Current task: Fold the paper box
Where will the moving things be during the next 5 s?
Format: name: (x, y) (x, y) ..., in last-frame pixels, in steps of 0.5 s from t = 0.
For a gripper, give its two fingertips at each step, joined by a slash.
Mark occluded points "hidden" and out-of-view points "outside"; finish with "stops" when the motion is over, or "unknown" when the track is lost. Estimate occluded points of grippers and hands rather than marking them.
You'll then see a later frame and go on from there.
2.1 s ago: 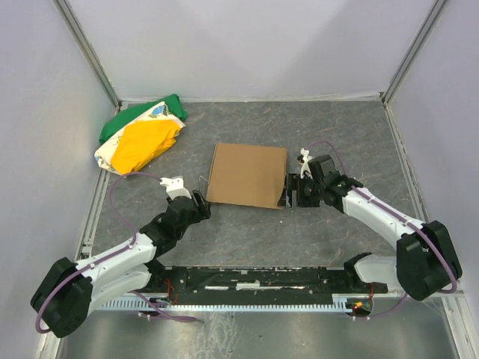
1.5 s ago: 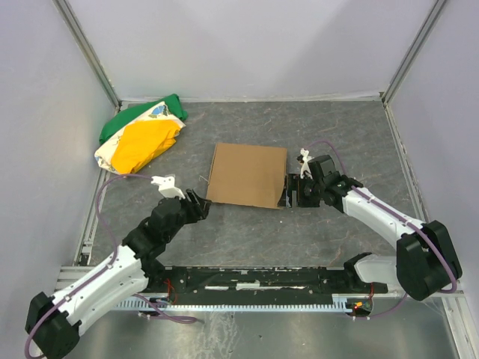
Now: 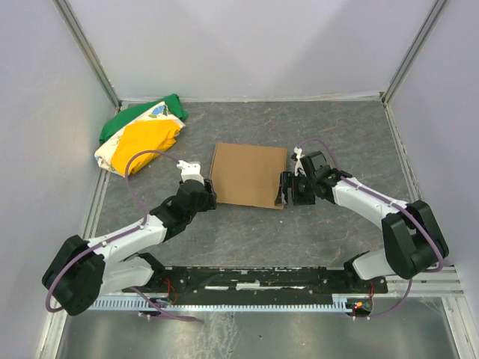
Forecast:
robot's left gripper: (201, 195)/(215, 194) (204, 194)/(218, 194) (206, 194)/(219, 194) (207, 195)/(220, 194) (207, 200)/(220, 199) (208, 200)/(222, 200) (209, 199)/(222, 198) (209, 202)/(222, 202) (211, 200)/(223, 200) (213, 198)/(225, 197) (215, 197)/(226, 196)

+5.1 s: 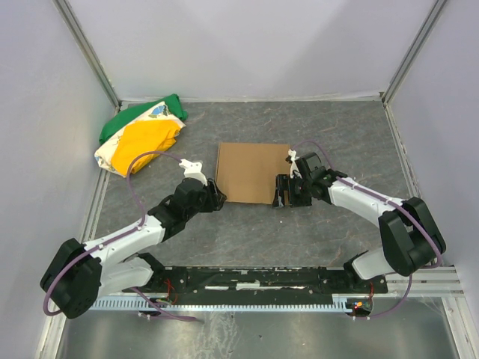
brown cardboard box: (253, 174) (253, 174) (252, 175) (252, 174) (254, 173) (256, 170) (257, 169) (259, 169) (261, 169) stops
robot's left gripper: (215, 197)/(226, 196) (215, 198)/(226, 197) (213, 204)/(223, 203) (213, 205)/(224, 204) (214, 204)/(224, 203) (216, 199)/(227, 198) (219, 199)/(230, 197) (220, 198)/(231, 196) (224, 195)/(237, 192) (229, 191)/(242, 188) (232, 189)/(244, 183)
robot's right gripper: (272, 207)/(290, 206) (272, 207)/(290, 206) (272, 206)/(289, 206) (276, 204)/(292, 203) (285, 189)/(290, 188) (280, 185)/(280, 185) (278, 173)/(278, 173) (263, 124)/(264, 124) (264, 133)/(265, 133) (268, 138)/(269, 138) (267, 144)/(268, 144)

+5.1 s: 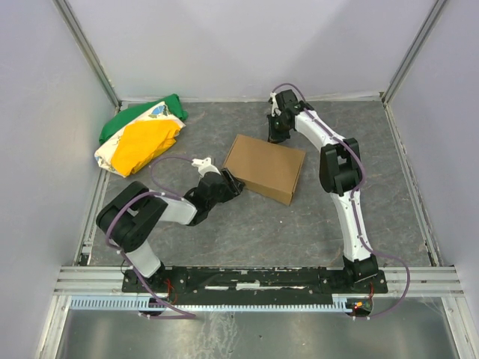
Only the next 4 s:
brown cardboard box: (263, 169) (257, 179) (254, 185) (253, 188) (251, 189) (250, 188) (250, 188) (253, 186) (260, 174)
robot's left gripper: (232, 189)/(243, 183) (231, 205)/(231, 205) (244, 228)/(248, 228) (258, 232)/(262, 231) (265, 228)/(271, 227) (224, 221)/(236, 220) (212, 219)/(222, 219) (250, 220)/(259, 221) (273, 197)/(282, 196)
robot's right gripper: (268, 145)/(268, 145) (265, 157)/(266, 157) (282, 170)/(282, 170) (288, 182)/(288, 182) (287, 176)/(288, 176) (286, 174)/(286, 174) (305, 180)/(305, 180) (333, 178)/(346, 183) (334, 192)/(346, 197)

